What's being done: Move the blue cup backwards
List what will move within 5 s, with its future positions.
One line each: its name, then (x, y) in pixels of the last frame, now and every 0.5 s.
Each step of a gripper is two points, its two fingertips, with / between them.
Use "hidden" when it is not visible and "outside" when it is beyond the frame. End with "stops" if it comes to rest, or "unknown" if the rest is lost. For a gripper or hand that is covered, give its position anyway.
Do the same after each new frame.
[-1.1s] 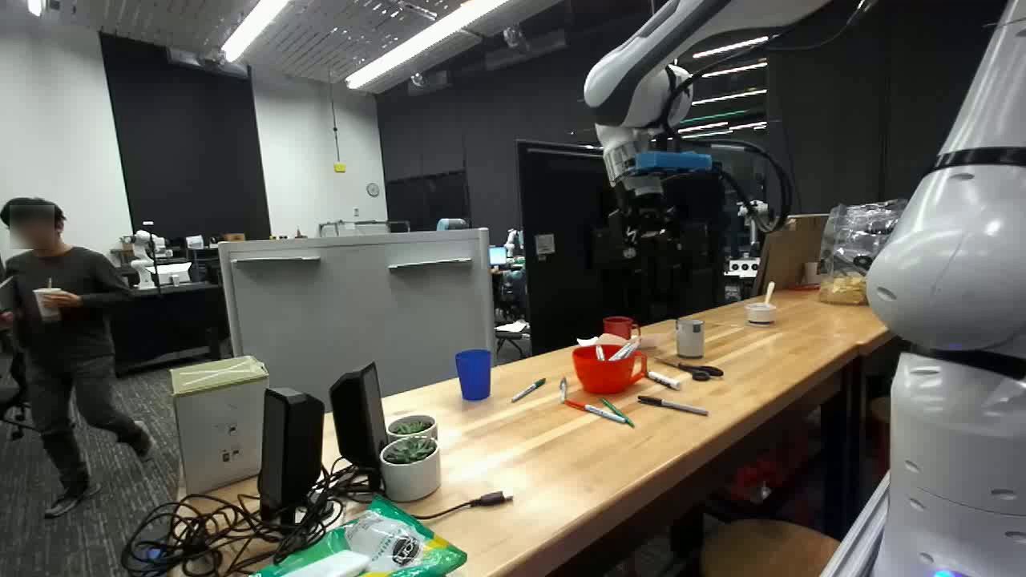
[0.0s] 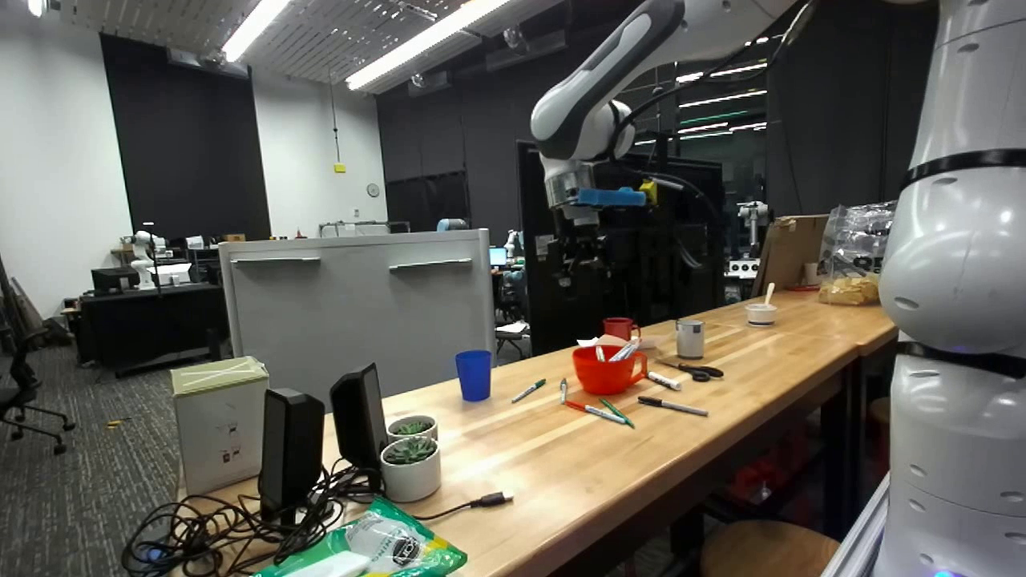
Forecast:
blue cup: (475, 375) (475, 375) (475, 375) (475, 375) (475, 375) (475, 375) (475, 375) (473, 375) (468, 371) (477, 359) (503, 343)
gripper: (605, 294)/(574, 301) (552, 307)/(520, 314) (547, 309)/(516, 317) (507, 332)/(476, 340) (477, 343)/(447, 351) (468, 348)/(439, 356) (470, 358)/(441, 366) (465, 367)/(449, 372) (458, 365)/(456, 365) (456, 348)/(454, 349) (477, 317)/(475, 318)

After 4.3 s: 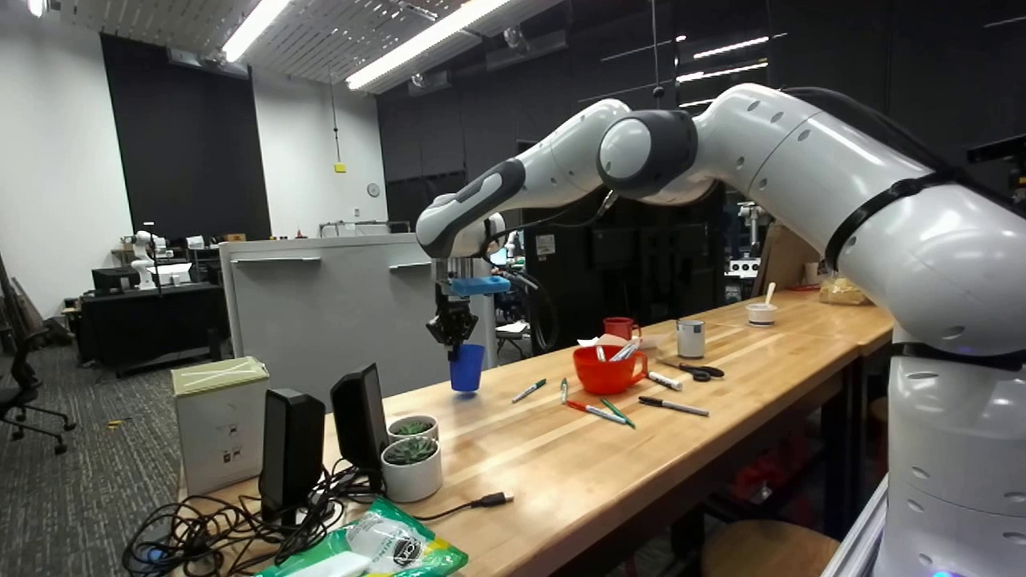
blue cup: (465, 367) (491, 351) (516, 334) (540, 322) (535, 370) (539, 406) (547, 419) stops
gripper: (456, 359)/(455, 360) (463, 330)/(461, 331) (494, 308)/(492, 309) (525, 315)/(523, 316) (512, 365)/(510, 366) (520, 400)/(517, 401) (528, 412)/(525, 413) (535, 414)/(522, 418) (543, 392)/(504, 403) (563, 342)/(528, 357) (598, 293)/(572, 303)

